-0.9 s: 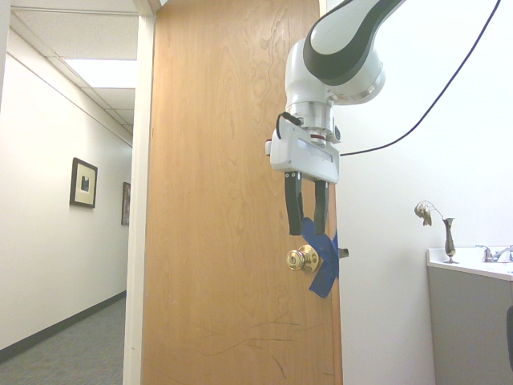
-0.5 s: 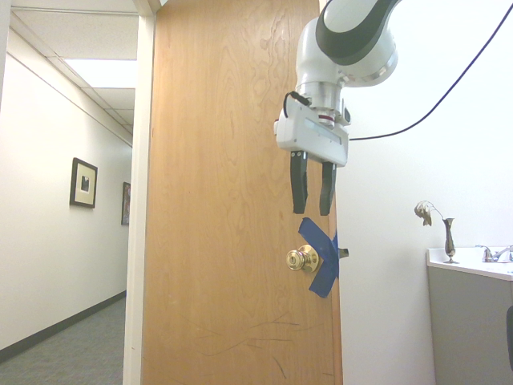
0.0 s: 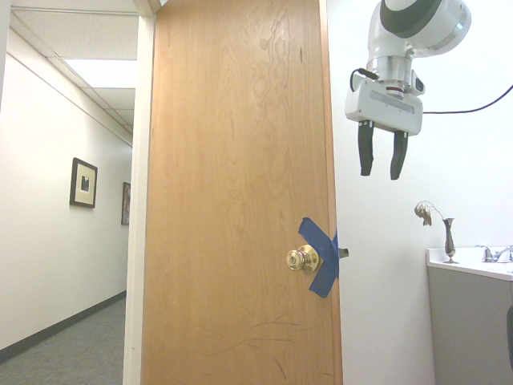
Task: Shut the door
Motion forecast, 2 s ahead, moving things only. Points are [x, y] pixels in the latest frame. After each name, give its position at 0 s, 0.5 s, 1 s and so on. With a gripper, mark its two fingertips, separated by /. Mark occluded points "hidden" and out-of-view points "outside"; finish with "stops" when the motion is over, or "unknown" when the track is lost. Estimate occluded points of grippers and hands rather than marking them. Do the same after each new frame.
wooden door with brass knob: [241, 192] [241, 192] [239, 192] [136, 192] [77, 192]
robot gripper: [366, 175]/[394, 179] [366, 203]/[397, 206] [333, 228]/[364, 229] [171, 223]/[214, 224] [159, 188]/[206, 189]

